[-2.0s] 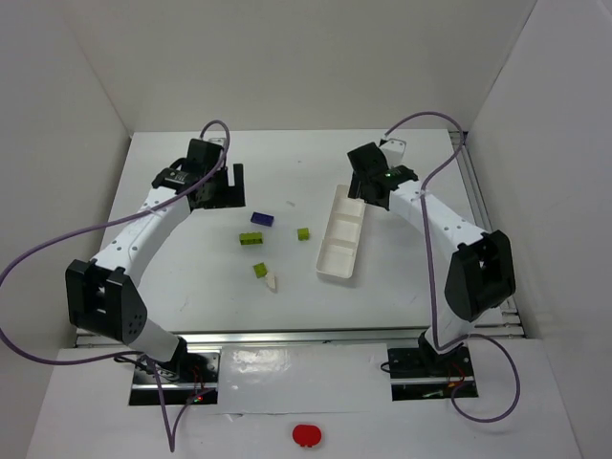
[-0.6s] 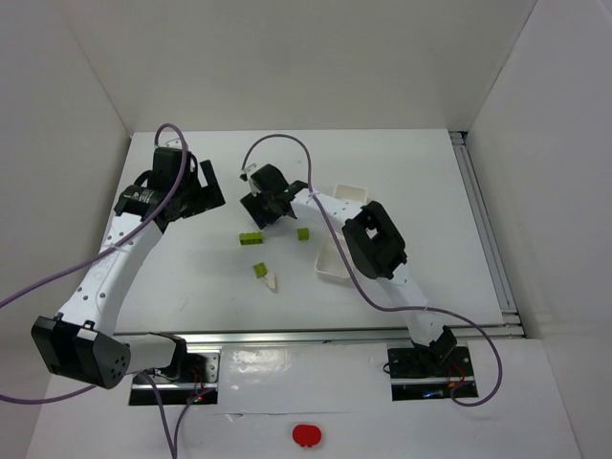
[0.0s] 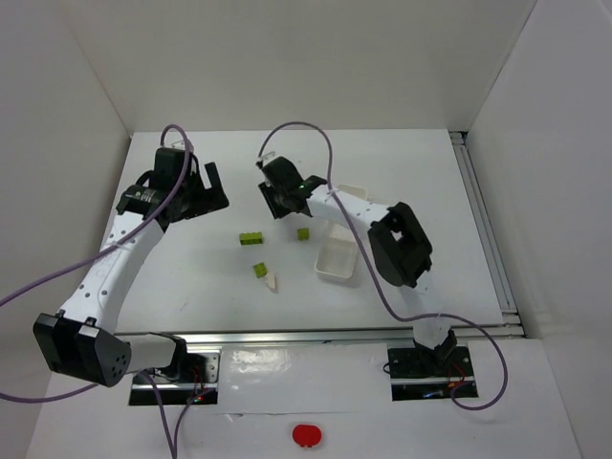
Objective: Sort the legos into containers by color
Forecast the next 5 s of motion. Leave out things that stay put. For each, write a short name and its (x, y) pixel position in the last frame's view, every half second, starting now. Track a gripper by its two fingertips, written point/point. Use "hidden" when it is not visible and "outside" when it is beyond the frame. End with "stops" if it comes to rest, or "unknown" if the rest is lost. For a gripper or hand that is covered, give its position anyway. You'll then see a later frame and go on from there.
small green lego brick: (303, 233) (303, 233) (303, 233) (303, 233) (303, 233) hidden hidden (351, 235) hidden hidden hidden
left gripper: (209, 164)/(194, 167) (247, 181)/(232, 183) (251, 179)/(236, 180) (238, 169)/(223, 172) (223, 164)/(208, 168) (224, 165)/(208, 169) (223, 167)/(208, 171) (205, 164)/(191, 170) (172, 158)/(160, 168) (174, 163)/(161, 171) (180, 164)/(168, 171)
right gripper: (275, 218)/(287, 213) (341, 198)/(352, 200) (332, 201)/(347, 202) (309, 218)/(327, 216) (290, 239)/(307, 235) (307, 230)/(318, 230) (327, 222)/(340, 224) (290, 232)/(307, 229) (256, 257)/(268, 248) (263, 239)/(273, 235) (295, 228)/(306, 228)

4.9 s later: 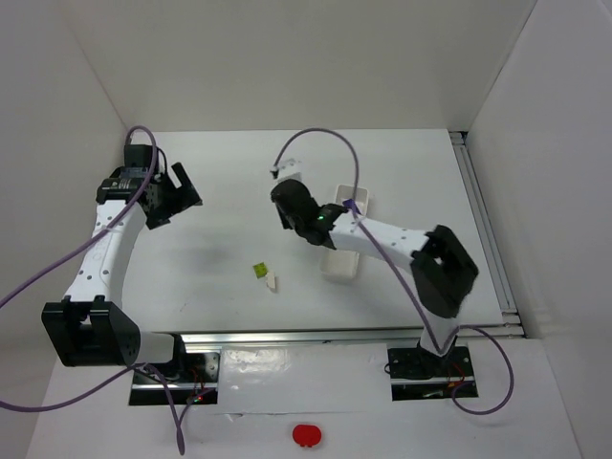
small green lego brick: (260, 270) (260, 270) (260, 270) (260, 270) hidden hidden hidden hidden hidden (355, 226) (355, 226)
left gripper: (176, 164)/(164, 171) (198, 164)/(184, 170) (195, 162)/(182, 168) (188, 156)/(174, 164) (187, 156)/(174, 164) (187, 156)/(174, 164) (210, 169)/(196, 175) (258, 199)/(243, 201) (279, 214)/(264, 214) (285, 221)/(269, 221) (281, 282)/(250, 286)
right gripper: (285, 229)/(296, 227) (333, 228)/(343, 231) (305, 239)/(322, 239) (265, 274)/(282, 267) (255, 289)/(269, 281) (255, 275)/(266, 272) (309, 226)/(320, 228) (335, 226)/(347, 231) (338, 224)/(352, 229) (342, 216)/(357, 222) (346, 211)/(361, 218)

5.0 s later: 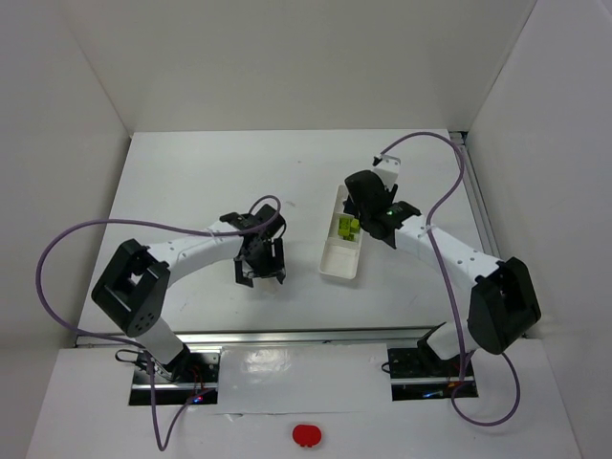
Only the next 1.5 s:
white lego piece: (269, 284) (268, 281) hidden (333, 255)
left gripper: (281, 282)/(250, 286) (275, 280)/(262, 281) (326, 250)/(315, 248) (348, 211)/(334, 209)
right gripper: (346, 211)/(361, 218) (351, 213)/(366, 220) (383, 211)/(397, 221) (401, 213)/(415, 222)

